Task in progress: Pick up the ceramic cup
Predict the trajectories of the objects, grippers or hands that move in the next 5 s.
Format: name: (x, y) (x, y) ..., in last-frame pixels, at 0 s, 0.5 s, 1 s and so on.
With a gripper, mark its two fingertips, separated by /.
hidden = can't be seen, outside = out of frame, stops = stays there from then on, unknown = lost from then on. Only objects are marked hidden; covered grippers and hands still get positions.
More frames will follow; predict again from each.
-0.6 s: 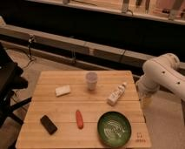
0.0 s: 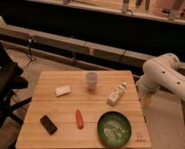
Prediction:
robot's right gripper: (143, 108)/(137, 87) (143, 108)/(137, 87) (143, 108)/(137, 87) (143, 108)/(137, 87) (141, 106)/(136, 86) (141, 106)/(135, 85) (139, 105)/(134, 84) (137, 103)/(132, 83) (136, 102)/(131, 82) (134, 101)/(129, 81) (132, 100)/(127, 80)

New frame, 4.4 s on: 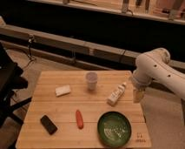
robot's right gripper: (135, 102)/(130, 82) (132, 100)/(127, 80) (130, 99)/(124, 79) (129, 98)/(121, 78) (126, 97)/(118, 77) (124, 95)/(115, 77) (122, 94)/(112, 76) (119, 93)/(109, 75) (117, 92)/(107, 75) (115, 92)/(105, 74) (114, 91)/(103, 74)

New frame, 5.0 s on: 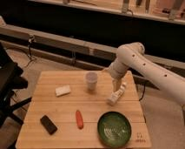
robot's right gripper: (114, 91)/(103, 74) (112, 91)/(101, 74) (111, 90)/(100, 74) (110, 90)/(99, 74) (109, 90)/(98, 75) (108, 91)/(97, 75) (107, 91)/(96, 75) (106, 91)/(96, 76) (106, 91)/(95, 76) stops

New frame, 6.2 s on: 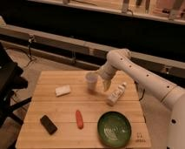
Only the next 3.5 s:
robot's right gripper: (104, 91)/(93, 76) (103, 91)/(92, 77) (103, 92)/(92, 78) (102, 93)/(91, 80) (101, 93)/(90, 80) (101, 93)/(90, 80) (99, 90)/(93, 82) (97, 87)/(94, 84)

